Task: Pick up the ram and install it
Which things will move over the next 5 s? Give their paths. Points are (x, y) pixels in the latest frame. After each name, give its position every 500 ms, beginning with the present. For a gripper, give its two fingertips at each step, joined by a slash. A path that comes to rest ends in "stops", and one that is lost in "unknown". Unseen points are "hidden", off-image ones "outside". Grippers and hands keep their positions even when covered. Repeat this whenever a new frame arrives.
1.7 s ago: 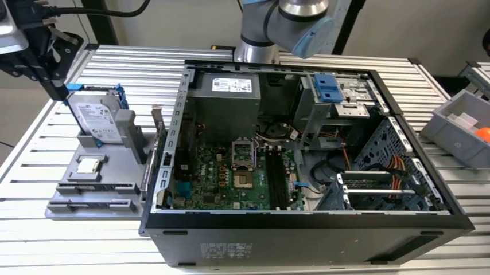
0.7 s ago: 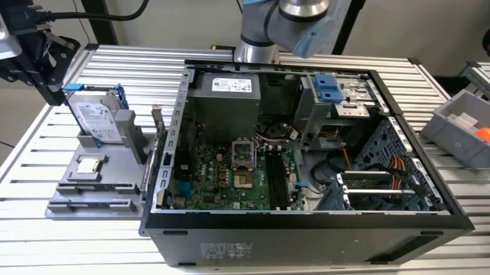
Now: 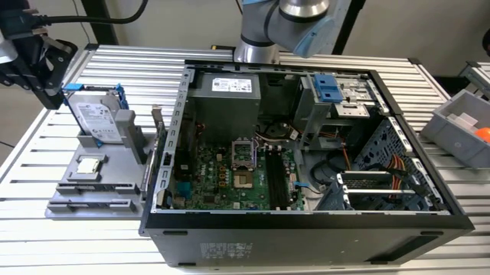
gripper: (55, 106)/(55, 106) (53, 108)/(53, 108) (51, 111)/(51, 111) (49, 115)/(49, 115) (47, 117)/(47, 117) (45, 120)/(45, 120) (44, 122)/(44, 122) (41, 125)/(41, 125) (40, 128)/(40, 128) (38, 130)/(38, 130) (37, 132)/(37, 132)

